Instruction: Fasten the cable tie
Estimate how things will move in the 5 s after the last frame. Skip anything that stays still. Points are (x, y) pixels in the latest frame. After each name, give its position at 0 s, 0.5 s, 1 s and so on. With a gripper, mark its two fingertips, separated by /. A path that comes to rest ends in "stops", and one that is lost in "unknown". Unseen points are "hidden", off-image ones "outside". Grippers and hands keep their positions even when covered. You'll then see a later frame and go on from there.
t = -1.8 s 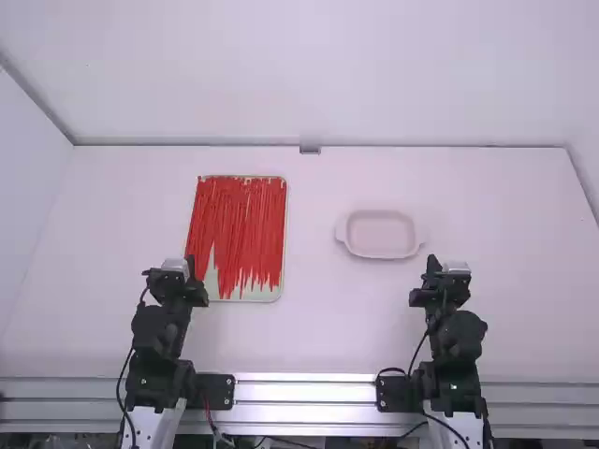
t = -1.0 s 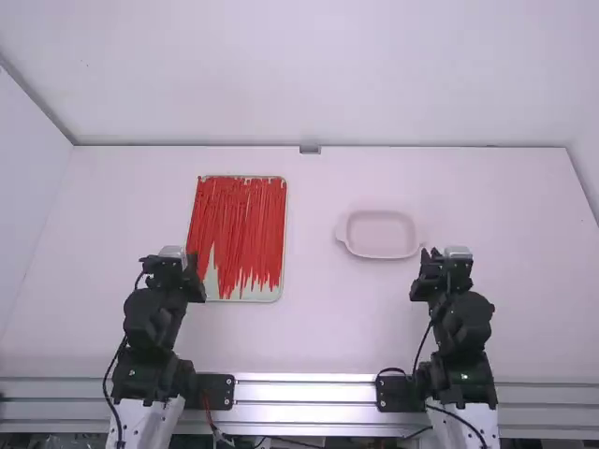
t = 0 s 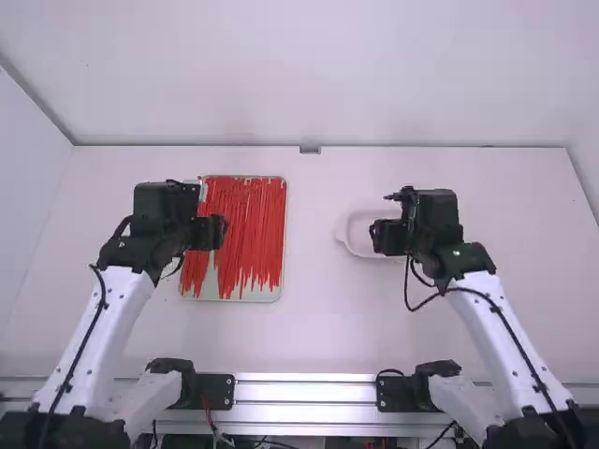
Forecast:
robot's left gripper: (200, 224)/(229, 225) (199, 215)/(235, 214) (202, 203)/(239, 202) (207, 171)/(243, 170) (228, 183)/(252, 182) (237, 192)/(248, 191) (240, 202)/(246, 201) (240, 202)/(246, 201) (240, 198)/(248, 197) (238, 205)/(247, 204) (244, 203)/(248, 203)
robot's right gripper: (368, 229)/(397, 227) (338, 228)/(372, 224) (321, 226)/(356, 219) (320, 219)/(356, 212) (322, 226)/(358, 219) stops

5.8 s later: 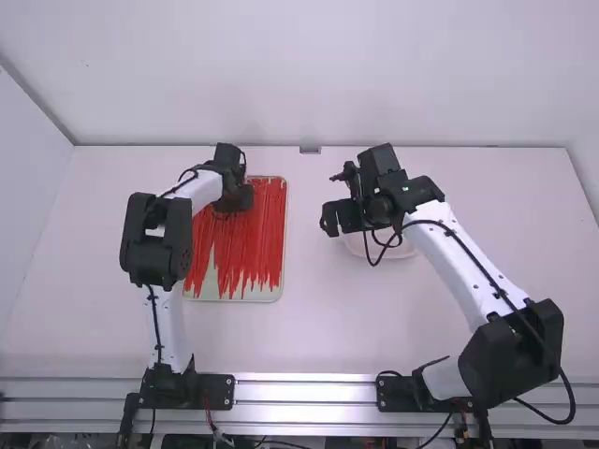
red cable tie: (237, 234) (234, 232) (223, 236) (234, 241) (268, 223) (288, 206) (300, 197) (308, 183) (313, 165) (308, 163) (305, 159)
robot's left gripper: (243, 206)/(244, 206) (239, 188)/(240, 188) (223, 158)/(224, 158) (226, 181)/(227, 181) (259, 159)/(260, 159) (261, 153)/(262, 153) (251, 150)/(259, 149) (221, 129)/(240, 135) (275, 104)/(279, 139) (304, 126)/(301, 143) (304, 123)/(303, 132)
robot's right gripper: (321, 224)/(357, 217) (320, 221)/(357, 214) (318, 215)/(353, 207) (298, 211)/(328, 200) (268, 216)/(291, 199) (273, 204)/(275, 203) (280, 198)/(280, 198) (307, 165)/(307, 165) (299, 163)/(299, 163) (293, 162)/(293, 162) (292, 163)/(292, 163)

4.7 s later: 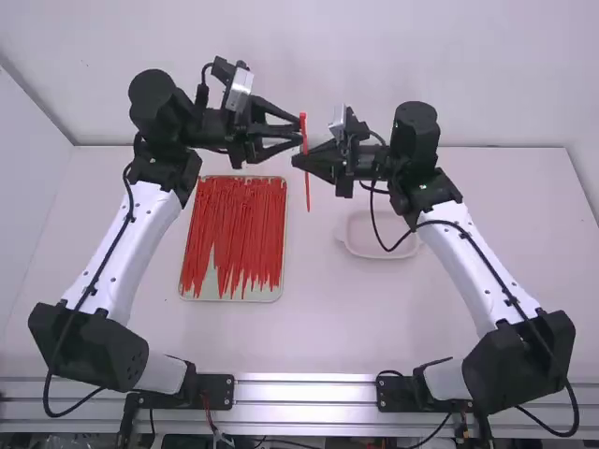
red cable tie: (306, 162) (304, 158) (301, 153) (290, 145) (280, 131) (281, 124) (283, 123) (297, 113) (332, 93) (373, 84) (390, 87)
robot's left gripper: (304, 125)/(302, 139) (303, 124)/(303, 130) (306, 128)/(306, 128) (281, 95)/(281, 95) (277, 74)/(277, 74) (276, 66)/(276, 66) (277, 63)/(277, 71) (277, 77)/(283, 112) (263, 72)/(276, 108) (262, 64)/(276, 100) (260, 64)/(276, 93)
robot's right gripper: (293, 162)/(293, 162) (291, 163)/(291, 163) (288, 165)/(288, 165) (288, 182)/(289, 163) (287, 188)/(287, 170) (284, 187)/(284, 179) (284, 184)/(284, 184) (296, 172)/(296, 172) (327, 145)/(327, 145) (374, 119)/(374, 119) (389, 135)/(389, 135)

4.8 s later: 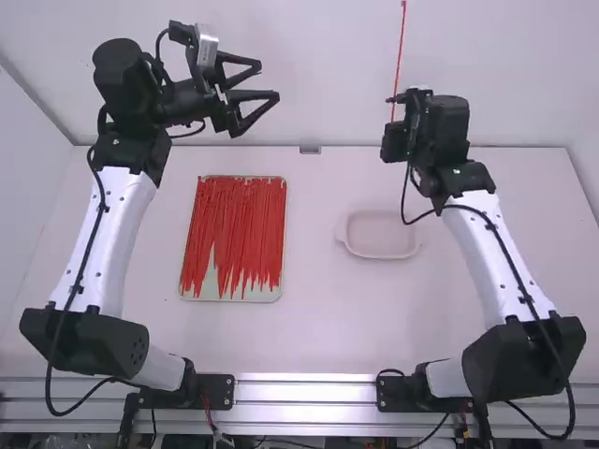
red cable tie: (397, 78) (379, 100) (348, 113) (322, 124) (306, 128) (305, 127) (272, 113) (262, 123) (263, 128) (270, 133) (281, 138)
robot's left gripper: (260, 64)/(277, 95) (259, 65)/(276, 89) (275, 69)/(292, 90) (287, 70)/(303, 83) (297, 75)/(304, 81) (300, 77)/(300, 77) (265, 63)/(265, 63) (257, 73)/(257, 73) (263, 84)/(263, 84) (272, 91)/(272, 91) (286, 95)/(286, 95)
robot's right gripper: (386, 126)/(386, 126) (382, 148)/(382, 148) (357, 161)/(357, 161) (337, 172)/(337, 172) (326, 177)/(326, 177) (326, 177)/(326, 177) (272, 206)/(317, 191) (283, 207)/(340, 179) (310, 175)/(356, 140) (305, 161)/(321, 119) (290, 177)/(288, 147)

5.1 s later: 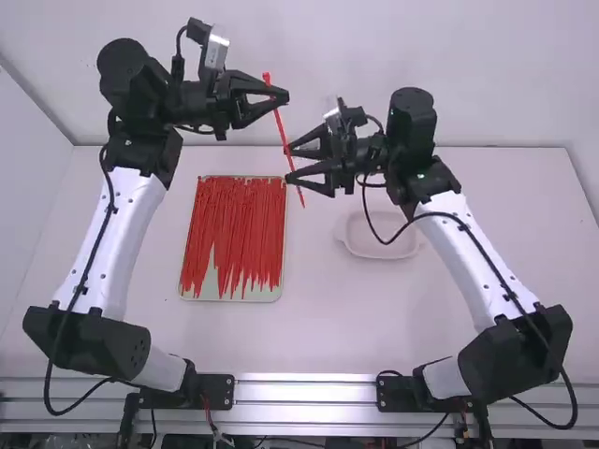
red cable tie: (284, 139) (286, 145) (290, 140) (291, 128) (285, 120) (285, 120) (285, 121) (285, 122) (281, 120) (270, 121) (275, 140)
robot's left gripper: (288, 96)/(288, 96) (291, 95)/(291, 95) (286, 77)/(286, 97) (280, 64)/(280, 85) (279, 66)/(280, 74) (278, 62)/(279, 69) (278, 65)/(278, 65) (279, 66)/(279, 66) (276, 66)/(276, 66) (266, 69)/(266, 69) (271, 89)/(271, 89)
robot's right gripper: (288, 178)/(286, 152) (287, 165)/(287, 165) (292, 158)/(292, 158) (291, 145)/(291, 145) (285, 140)/(285, 140) (285, 140)/(285, 140) (285, 141)/(285, 141) (287, 162)/(291, 117) (310, 155)/(318, 110) (308, 157)/(316, 111) (304, 176)/(308, 125)

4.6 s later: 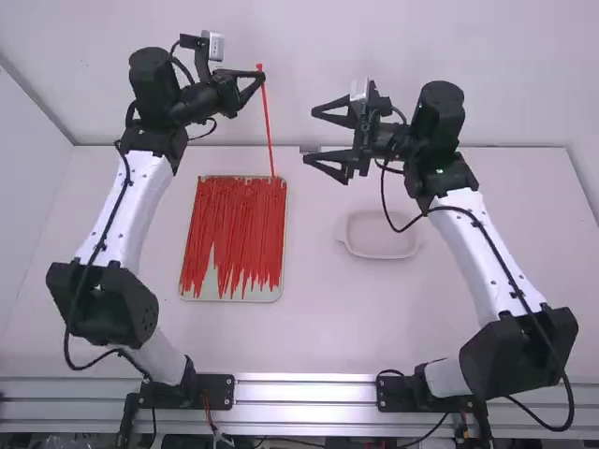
red cable tie: (268, 126) (277, 144) (282, 161) (280, 165) (280, 162) (281, 155) (281, 151) (281, 155) (281, 160) (279, 163) (277, 155)
robot's left gripper: (263, 75)/(263, 75) (272, 90)/(272, 90) (277, 96)/(277, 96) (278, 99)/(278, 99) (278, 100)/(278, 100) (274, 95)/(274, 95) (274, 93)/(274, 93) (275, 99)/(275, 99) (276, 111)/(276, 111) (277, 118)/(277, 118) (277, 119)/(277, 119)
robot's right gripper: (304, 159)/(312, 114) (307, 181)/(309, 128) (302, 196)/(296, 141) (288, 205)/(279, 156) (289, 208)/(280, 162) (286, 194)/(284, 180) (285, 187)/(285, 187) (285, 187)/(285, 187) (282, 173)/(282, 173) (280, 174)/(280, 174) (273, 163)/(273, 163)

